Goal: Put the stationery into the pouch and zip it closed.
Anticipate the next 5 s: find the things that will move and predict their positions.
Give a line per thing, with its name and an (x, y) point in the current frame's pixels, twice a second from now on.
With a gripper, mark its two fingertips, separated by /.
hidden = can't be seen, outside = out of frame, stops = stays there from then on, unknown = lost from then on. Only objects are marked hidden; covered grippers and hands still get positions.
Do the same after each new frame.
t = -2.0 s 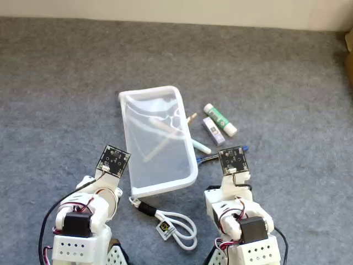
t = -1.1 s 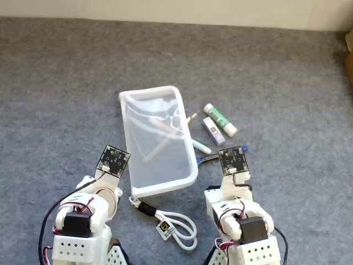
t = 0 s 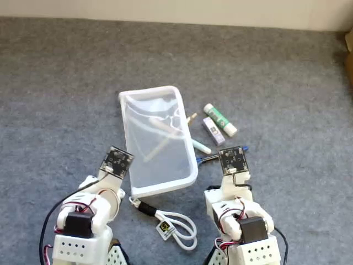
left gripper: (108, 192)/(113, 194) (121, 192)/(126, 195) (114, 185)/(119, 188) (97, 176)/(103, 178) (88, 176)/(94, 177) (80, 177)/(86, 177) (74, 177)/(80, 177) (67, 178)/(73, 177) (59, 179)/(65, 177) (54, 179)/(60, 178) (54, 179)/(60, 178)
right gripper: (218, 192)/(224, 190) (218, 192)/(224, 190) (219, 191)/(225, 190) (221, 186)/(227, 185) (225, 173)/(231, 172) (225, 163)/(231, 161) (210, 167)/(217, 164) (185, 179)/(193, 173) (161, 191)/(170, 182) (145, 204)/(157, 189) (143, 213)/(155, 197)

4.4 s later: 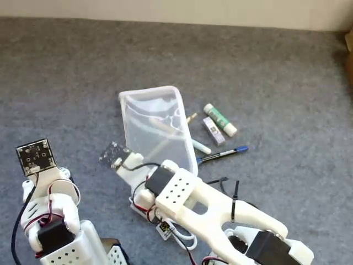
translucent zipper pouch: (157, 141) (157, 141) (157, 141) (157, 141) (154, 134) (157, 128) (160, 124) stops
left gripper: (54, 179)/(60, 178) (54, 179)/(60, 178) (54, 179)/(60, 178) (54, 179)/(60, 178) (55, 177)/(61, 176) (65, 164)/(75, 162) (91, 152)/(106, 153) (102, 151)/(132, 156) (105, 156)/(141, 164) (106, 154)/(143, 162) (109, 156)/(145, 165)
right gripper: (146, 202)/(158, 187) (143, 213)/(156, 196) (145, 214)/(155, 200) (145, 212)/(151, 204) (149, 195)/(154, 189) (152, 175)/(158, 170) (156, 168)/(162, 164) (157, 167)/(164, 163) (157, 167)/(164, 163) (155, 168)/(162, 164) (154, 168)/(161, 165)

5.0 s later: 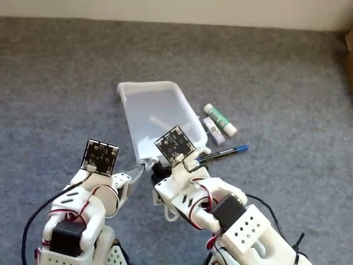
translucent zipper pouch: (162, 123) (158, 120) (155, 118) (150, 117) (144, 117) (139, 116) (136, 117) (136, 118) (139, 121) (140, 125) (134, 130)
left gripper: (109, 156)/(145, 165) (109, 153)/(136, 157) (111, 151)/(126, 153) (111, 150)/(117, 152) (105, 150)/(111, 151) (101, 148)/(107, 149) (98, 148)/(104, 149) (96, 149)/(106, 150) (94, 152)/(114, 154) (93, 154)/(117, 157) (93, 154)/(101, 155)
right gripper: (154, 168)/(161, 165) (154, 169)/(160, 166) (155, 170)/(161, 166) (161, 167)/(168, 163) (173, 161)/(180, 156) (184, 154)/(191, 150) (188, 153)/(195, 149) (184, 157)/(191, 152) (181, 159)/(187, 154) (177, 161)/(184, 156) (178, 163)/(187, 157)

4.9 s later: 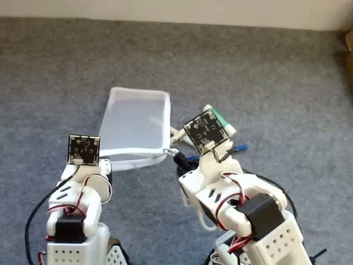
translucent zipper pouch: (135, 129) (129, 134) (124, 133) (120, 133) (123, 139) (123, 137) (123, 136) (123, 133) stops
left gripper: (94, 153)/(103, 155) (87, 155)/(95, 156) (81, 148)/(88, 151) (77, 144)/(82, 147) (81, 142)/(86, 145) (83, 137)/(87, 140) (82, 135)/(87, 139) (84, 135)/(88, 138) stops
right gripper: (177, 162)/(184, 157) (183, 166)/(200, 158) (191, 160)/(207, 153) (198, 155)/(213, 149) (198, 155)/(213, 149) (197, 156)/(212, 149) (199, 155)/(214, 149) (199, 155)/(214, 148) (199, 152)/(214, 146) (199, 146)/(215, 140) (199, 139)/(215, 134)

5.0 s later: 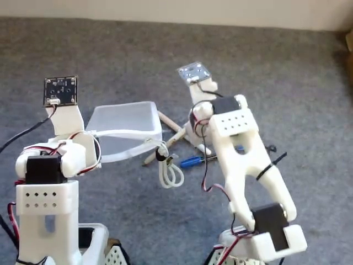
green and white glue stick: hidden hidden hidden hidden (220, 120) (223, 121) (224, 122) (224, 129) (220, 156) (218, 173) (217, 177)
right gripper: (199, 139)/(215, 134) (201, 133)/(218, 127) (203, 127)/(220, 121) (205, 120)/(223, 115) (210, 119)/(226, 114) (214, 119)/(228, 114) (216, 119)/(228, 115) (216, 124)/(227, 121) (212, 151)/(223, 146) (210, 168)/(220, 163) (209, 171)/(220, 167)

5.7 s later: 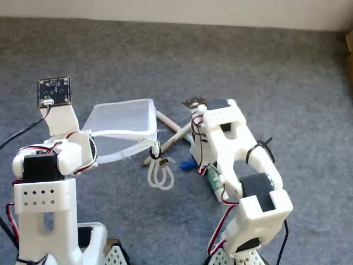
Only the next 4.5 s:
green and white glue stick: (216, 183) (215, 182) (216, 174) (215, 157) (209, 135) (188, 117) (154, 112) (132, 114) (126, 122) (124, 128)
left gripper: (82, 135)/(87, 139) (82, 135)/(87, 139) (82, 134)/(87, 138) (82, 132)/(86, 136) (81, 127)/(85, 131) (80, 120)/(84, 124) stops
right gripper: (208, 177)/(218, 172) (207, 176)/(218, 172) (208, 169)/(220, 165) (207, 153)/(219, 149) (200, 133)/(215, 130) (179, 119)/(197, 113) (144, 117)/(164, 107) (122, 118)/(141, 108) (116, 127)/(134, 116) (116, 132)/(132, 121)

